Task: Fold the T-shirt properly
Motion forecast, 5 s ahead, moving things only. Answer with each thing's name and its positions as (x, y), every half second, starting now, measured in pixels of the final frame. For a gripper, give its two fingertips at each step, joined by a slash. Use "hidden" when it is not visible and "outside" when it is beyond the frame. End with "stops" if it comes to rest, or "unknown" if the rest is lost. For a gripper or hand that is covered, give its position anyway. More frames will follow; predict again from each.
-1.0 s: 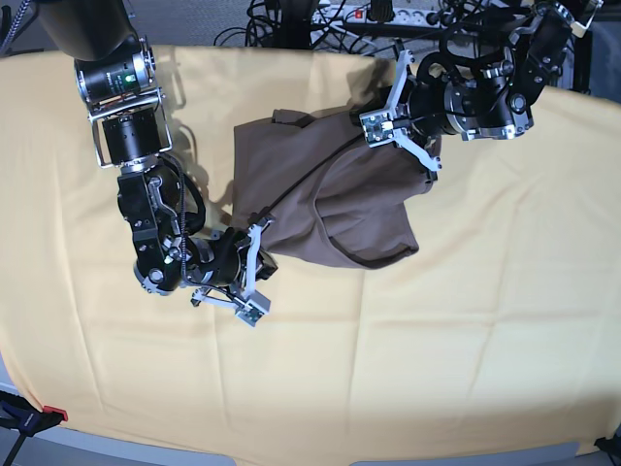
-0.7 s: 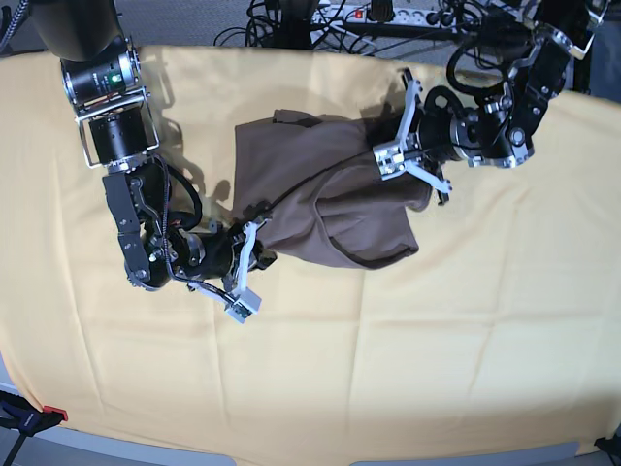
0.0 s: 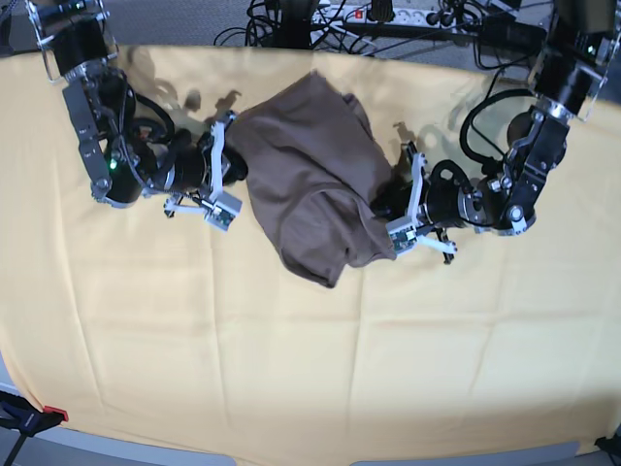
brown T-shirt: (313, 177) (296, 187) stops
robot's left gripper: (376, 209)/(376, 209) (315, 260)/(315, 260) (345, 279)/(345, 279) (323, 224)/(323, 223) (381, 211)/(381, 210) (356, 209)/(356, 208) (371, 159)/(371, 158) (429, 42)/(429, 41) outside outside (406, 10)/(406, 10)
robot's right gripper: (256, 157)/(256, 158) (211, 157)/(210, 158) (224, 171)/(223, 172) (267, 144)/(266, 145) (261, 140)/(260, 141) (221, 176)/(221, 177) (169, 135)/(168, 136) (132, 32)/(131, 32) outside outside outside

